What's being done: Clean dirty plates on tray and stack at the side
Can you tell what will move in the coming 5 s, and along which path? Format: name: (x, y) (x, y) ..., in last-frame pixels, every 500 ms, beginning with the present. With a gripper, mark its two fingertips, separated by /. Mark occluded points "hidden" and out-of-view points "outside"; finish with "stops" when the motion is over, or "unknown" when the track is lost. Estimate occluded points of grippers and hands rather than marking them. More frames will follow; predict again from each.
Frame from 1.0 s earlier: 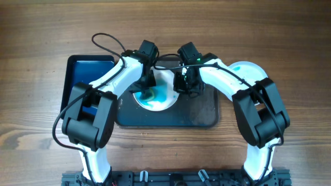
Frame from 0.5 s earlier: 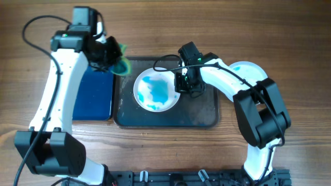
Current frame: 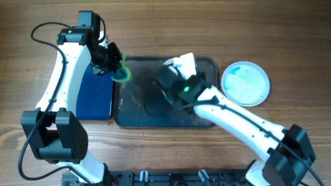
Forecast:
white plate with blue smears: (174, 79) (177, 69) (173, 82) (266, 70) (244, 82) stops
green sponge: (121, 70) (121, 70) (121, 70) (121, 70) (121, 70) (96, 83) (89, 95) (90, 91) stops
robot's left gripper: (119, 66)/(119, 66) (120, 67)/(120, 67) (119, 67)/(119, 67) (119, 67)/(119, 67) (118, 67)/(119, 67) (96, 77)/(96, 77) (74, 90)/(99, 87) (86, 63)/(113, 59) stops
robot's right gripper: (199, 78)/(199, 78) (190, 69)/(190, 69) (198, 75)/(198, 75) (287, 84)/(287, 84) (255, 92)/(263, 99) (223, 61)/(242, 66) (217, 65)/(236, 68) (232, 64)/(263, 64) (238, 77)/(271, 76) (228, 80)/(260, 68) (216, 106)/(243, 93)

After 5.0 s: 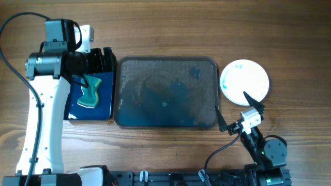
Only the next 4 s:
robot's left gripper: (87, 63)/(114, 59) (87, 63)/(114, 59) (80, 63)/(108, 60) (53, 81)/(91, 80) (76, 94)/(107, 95) (82, 96)/(111, 97) (83, 99)/(111, 99) stops

